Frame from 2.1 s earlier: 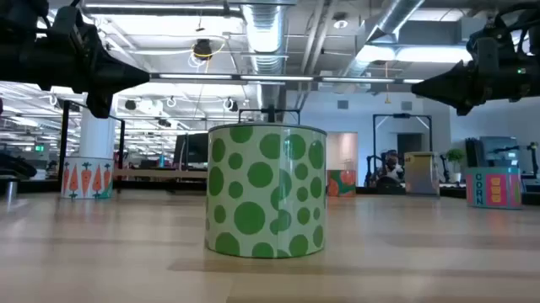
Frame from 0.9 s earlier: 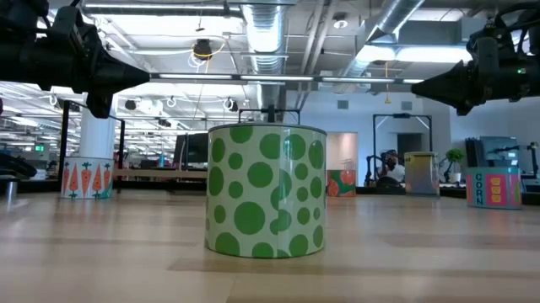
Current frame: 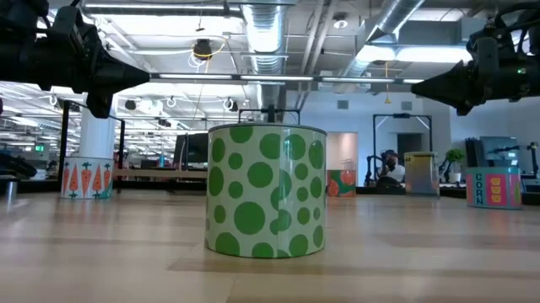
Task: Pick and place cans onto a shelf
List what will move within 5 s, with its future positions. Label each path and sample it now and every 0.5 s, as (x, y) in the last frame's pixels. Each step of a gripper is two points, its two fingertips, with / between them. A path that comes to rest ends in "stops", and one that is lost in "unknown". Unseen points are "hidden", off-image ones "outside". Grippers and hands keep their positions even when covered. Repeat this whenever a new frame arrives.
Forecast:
tomato can: (341, 183) (341, 183) (341, 183) (341, 183) (341, 183) (341, 183) (341, 183) (341, 183) (342, 172) (329, 117) (264, 67)
robot's left gripper: (149, 80)/(149, 80) (149, 80)/(149, 80) (149, 80)/(149, 80) (150, 82)/(150, 82) (149, 87)/(149, 87) (148, 87)/(148, 87) (147, 89)/(147, 89) stops
robot's right gripper: (412, 94)/(412, 96) (412, 93)/(412, 95) (420, 43)/(419, 47) (433, 16)/(433, 17) (391, 21)/(391, 21) (341, 86)/(341, 86) (339, 148)/(340, 149) (338, 179)/(340, 178) (342, 173)/(342, 173) (331, 95)/(331, 95) (264, 42)/(264, 42)

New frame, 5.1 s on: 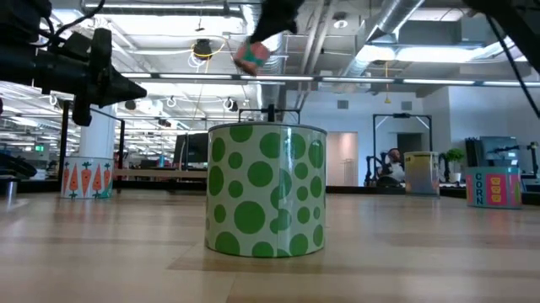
tomato can: (251, 57) (225, 120) hidden hidden hidden hidden hidden hidden hidden hidden hidden
robot's left gripper: (146, 94)/(146, 94) (147, 96)/(147, 96) (149, 101)/(149, 101) (149, 101)/(149, 101) (148, 101)/(148, 101) (148, 101)/(149, 101) (148, 101)/(149, 101) (151, 100)/(151, 100) (152, 93)/(152, 93) (156, 81)/(156, 81) (110, 128)/(110, 128)
robot's right gripper: (250, 46)/(250, 46) (226, 114)/(226, 114) (231, 143)/(231, 143) (230, 143)/(231, 143) (230, 144)/(231, 144) (228, 143)/(230, 142) (223, 140)/(228, 140) (235, 72)/(235, 72) (241, 33)/(241, 33) (297, 56)/(297, 56) (329, 74)/(329, 74)

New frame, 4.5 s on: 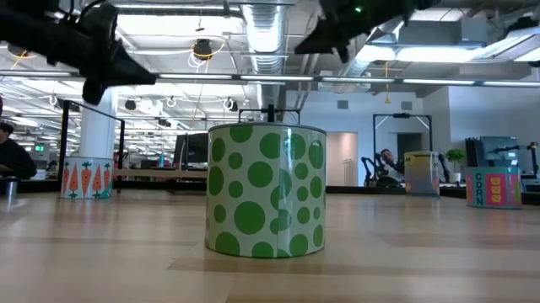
white carrot can: (87, 178) (89, 178) (90, 178) (104, 172) (135, 157) (165, 156) (192, 155) (186, 157) stops
robot's left gripper: (156, 81)/(156, 81) (110, 128)/(110, 128) (93, 163)/(99, 164) (99, 170)/(102, 171) (144, 140)/(144, 140) (189, 129)/(189, 129) (198, 144)/(198, 144) (191, 146)/(191, 146) (205, 132)/(206, 132) (225, 124)/(225, 124) (228, 146)/(228, 146)
robot's right gripper: (297, 56)/(297, 56) (329, 74)/(329, 74) (329, 77)/(329, 77) (330, 77)/(330, 78) stops

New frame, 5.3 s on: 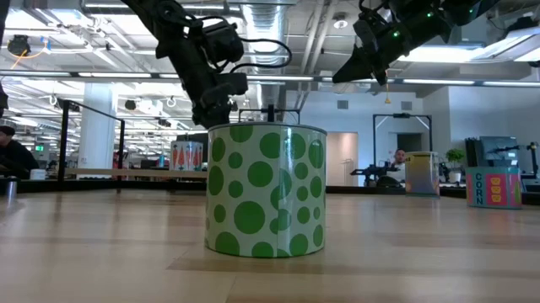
robot's left gripper: (232, 146)/(232, 146) (234, 140)/(234, 140) (189, 141)/(189, 141) (178, 154)/(178, 154) (175, 153)/(175, 153) (181, 110)/(181, 110) (190, 70)/(190, 70) (173, 45)/(173, 45) (170, 51)/(170, 51) (168, 55)/(168, 55) (167, 57)/(167, 57)
robot's right gripper: (331, 81)/(331, 81) (331, 81)/(331, 81) (332, 81)/(332, 81) (332, 82)/(332, 82) (332, 82)/(332, 82) (331, 81)/(331, 81) (333, 81)/(333, 81) (385, 110)/(390, 112) (405, 150)/(421, 148) (412, 164)/(420, 161) (408, 151)/(408, 151)

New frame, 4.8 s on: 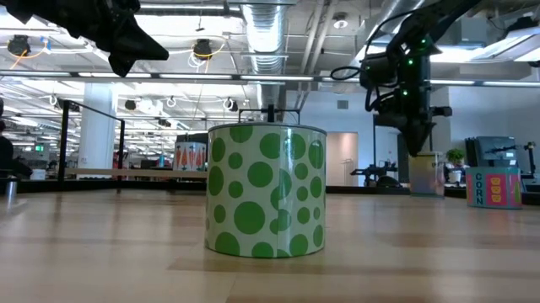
tall yellow and blue peach can: (426, 174) (408, 167) (373, 160) (270, 157) (208, 157) (206, 160) stops
robot's left gripper: (167, 56)/(167, 56) (167, 57)/(167, 57) (167, 54)/(167, 54) (167, 54)/(167, 54) (162, 62)/(162, 62) (161, 63)/(161, 63) (161, 54)/(161, 54) (161, 60)/(161, 60) (185, 69)/(185, 69) (202, 56)/(202, 56) (191, 74)/(186, 68)
robot's right gripper: (413, 160)/(413, 160) (388, 128)/(388, 128) (375, 118)/(375, 119) (239, 116)/(240, 117) (209, 113)/(213, 115) (226, 62)/(229, 69) (271, 41)/(271, 42) (294, 37)/(294, 38) (337, 41)/(337, 41) (361, 62)/(361, 62) (360, 72)/(360, 72)

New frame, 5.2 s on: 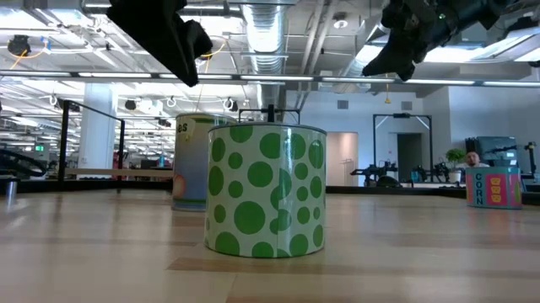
tall yellow and blue peach can: (205, 162) (204, 163) (198, 163) (198, 164) (199, 164) (188, 155) (137, 117) (133, 121) (141, 133) (141, 141) (144, 141)
robot's left gripper: (194, 87)/(185, 81) (208, 124)/(204, 122) (209, 100)/(209, 99) (196, 114)/(194, 114) (201, 128)/(199, 130) (196, 127)/(196, 127) (138, 81)/(138, 81) (155, 101)/(155, 101) (152, 113)/(152, 113) (154, 118)/(154, 118) (154, 118)/(154, 118)
robot's right gripper: (363, 74)/(363, 75) (371, 80)/(370, 81) (371, 81)/(371, 82) (371, 81)/(371, 82) (371, 81)/(371, 81) (370, 80)/(370, 80) (366, 76)/(366, 77) stops

